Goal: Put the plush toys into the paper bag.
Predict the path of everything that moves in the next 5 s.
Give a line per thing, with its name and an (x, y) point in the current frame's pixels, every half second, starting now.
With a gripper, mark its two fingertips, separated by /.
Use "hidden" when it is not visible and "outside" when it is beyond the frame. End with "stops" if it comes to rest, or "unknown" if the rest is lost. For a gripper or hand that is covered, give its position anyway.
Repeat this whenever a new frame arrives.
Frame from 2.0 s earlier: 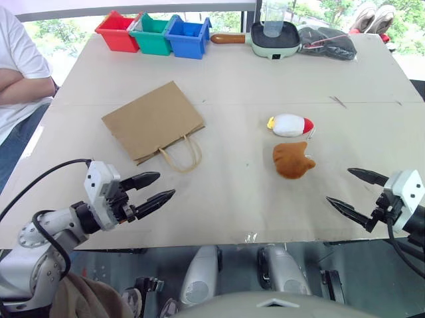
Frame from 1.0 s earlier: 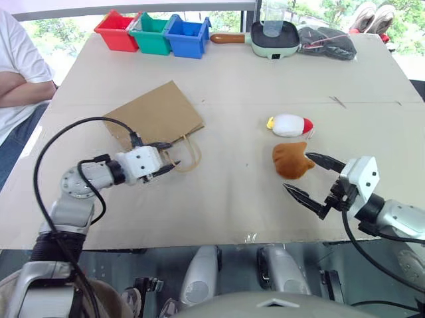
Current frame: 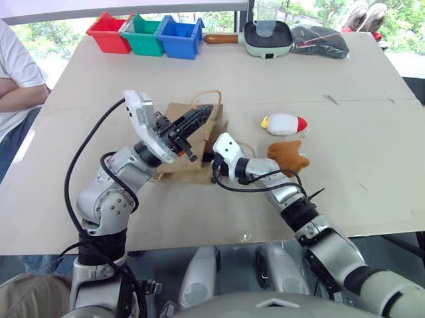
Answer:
brown paper bag: (189, 142) (185, 141) (180, 139) (179, 139) (181, 137) (207, 142) stops
brown plush toy: (287, 158) (287, 158) (287, 158) (288, 159) (290, 160) (255, 111) (242, 122) (229, 134) (221, 143) stops
left gripper: (212, 105)/(213, 107) (194, 99)/(196, 101) (177, 93)/(179, 95) (188, 100)/(190, 102) (197, 96)/(199, 99) (218, 93)/(220, 95) (221, 88)/(222, 91) (223, 83)/(225, 86) (217, 93)/(218, 96) (209, 98)/(211, 101) (202, 93)/(204, 95)
right gripper: (197, 152)/(195, 158) (203, 146)/(201, 152) (209, 140)/(207, 146) (268, 145)/(252, 150) (290, 154)/(283, 165) (263, 106)/(257, 115) (249, 112)/(246, 131) (235, 118)/(234, 148) (249, 118)/(237, 147) (281, 116)/(275, 133) (293, 117)/(290, 119)

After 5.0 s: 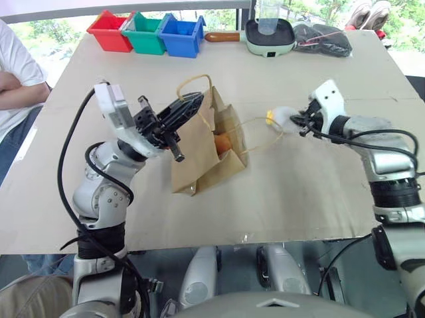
brown paper bag: (207, 144) (208, 145) (207, 146) (201, 166) (212, 166) (210, 153) (200, 147) (195, 145) (190, 142) (185, 140) (185, 140)
brown plush toy: (218, 144) (220, 146) (220, 147) hidden hidden hidden hidden hidden hidden (191, 150) (189, 148)
white, red and yellow plush toy: (289, 120) (286, 68) (243, 115) (214, 131) hidden hidden hidden hidden hidden (193, 133) (192, 131)
left gripper: (202, 93)/(204, 95) (212, 93)/(214, 95) (211, 95)/(212, 97) (224, 104)/(226, 107) (230, 78)/(232, 81) (230, 91)/(232, 95) (230, 77)/(232, 80) (208, 78)/(210, 81) (185, 79)/(188, 82) (165, 81)/(167, 83) (154, 83)/(157, 85)
right gripper: (293, 117)/(290, 119) (296, 64)/(292, 68) (252, 106)/(246, 112) (214, 128)/(211, 134) (232, 140)/(230, 150) (220, 133)/(218, 142) (210, 136)/(208, 144) (234, 137)/(225, 146) (257, 138)/(243, 148) (274, 144)/(256, 150) (230, 131)/(228, 134)

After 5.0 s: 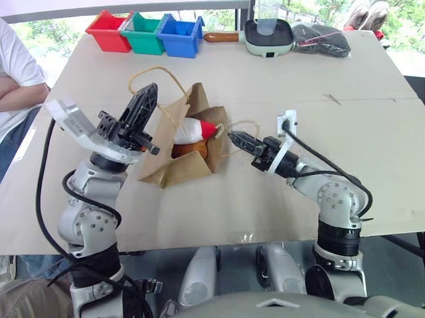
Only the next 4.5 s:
brown paper bag: (185, 140) (187, 138) (195, 145) (180, 141) (181, 142) (177, 138) (176, 138) (189, 131) (229, 132) (249, 132)
brown plush toy: (189, 148) (205, 151) (205, 158) (197, 152) (192, 152) (187, 144) hidden hidden hidden hidden
white, red and yellow plush toy: (192, 131) (201, 130) (201, 135) (193, 132) (188, 131) (181, 125) (178, 124) (178, 117) hidden (263, 129)
left gripper: (154, 83)/(157, 85) (125, 74)/(133, 79) (136, 111)/(153, 122) (123, 146)/(137, 160) (147, 161)/(173, 176) (151, 159)/(180, 174) (151, 160)/(177, 172) (165, 147)/(177, 147) (199, 132)/(206, 139) (184, 141)/(194, 154)
right gripper: (230, 131)/(228, 134) (217, 93)/(212, 107) (238, 124)/(228, 160) (233, 127)/(229, 165) (198, 160)/(197, 166) (188, 157)/(187, 162) (188, 154)/(187, 161) (214, 147)/(210, 157) (276, 145)/(260, 171) (319, 149)/(297, 179)

